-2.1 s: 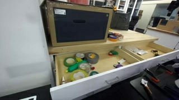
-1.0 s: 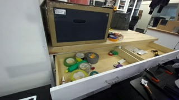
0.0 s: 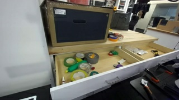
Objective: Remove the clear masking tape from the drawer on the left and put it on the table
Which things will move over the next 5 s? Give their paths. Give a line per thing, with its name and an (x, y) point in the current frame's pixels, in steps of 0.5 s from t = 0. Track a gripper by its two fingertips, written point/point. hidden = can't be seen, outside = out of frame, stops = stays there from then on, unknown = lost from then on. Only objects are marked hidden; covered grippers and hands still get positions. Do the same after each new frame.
gripper: (141, 18)/(134, 19) (137, 21)/(129, 23) (131, 26)/(124, 29) (127, 33)/(122, 37) (121, 36)/(117, 40) (120, 36)/(117, 39) (120, 40)/(117, 45) (117, 50)/(112, 55) (114, 55)/(109, 61) (111, 58)/(103, 62) (108, 61)/(99, 63)

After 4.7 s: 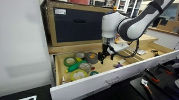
clear tape roll: (84, 68) (84, 68) (84, 68) (84, 68) (84, 68) (84, 68) (84, 68) (83, 68) (84, 66) (93, 61) (104, 56)
gripper: (111, 60)/(102, 63) (107, 60)/(97, 62) (103, 61)/(93, 62) (99, 63)/(88, 64) (97, 64)/(87, 64) (95, 67)/(85, 67) (90, 69)/(85, 69) (89, 68)/(87, 68) (90, 66)/(88, 66) (100, 64)/(98, 64) (112, 57)/(111, 57)

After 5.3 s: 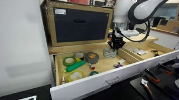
clear tape roll: (110, 53) (113, 48) (117, 43) (121, 39) (123, 34) (124, 31) (124, 29) (123, 27) (122, 25) stops
gripper: (115, 53)/(113, 53) (118, 47)/(116, 47) (123, 44)/(121, 44) (127, 40)/(125, 40) (128, 35)/(127, 35) (129, 32)/(128, 32) (128, 30)/(126, 29) (127, 28)/(126, 28) (126, 27)/(125, 26) stops

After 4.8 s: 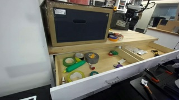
clear tape roll: (121, 23) (123, 23) (125, 23) (125, 26) (125, 29) (124, 32) (123, 35) stops
gripper: (126, 25)/(124, 25) (126, 26)/(124, 25) (128, 25)/(127, 24) (130, 27)/(129, 27) (128, 31)/(127, 31) (128, 33)/(127, 33) (127, 37)/(125, 36) (128, 32)/(123, 31) (131, 24)/(123, 23) (132, 25)/(124, 25) (131, 29)/(124, 30)

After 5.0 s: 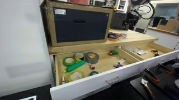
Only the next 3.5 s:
gripper: (131, 29)/(124, 30) (129, 33)/(123, 34) (128, 35)/(123, 37) (129, 36)/(123, 37) (129, 33)/(123, 33) (133, 26)/(127, 26) (140, 22)/(133, 21) (143, 12)/(137, 10)

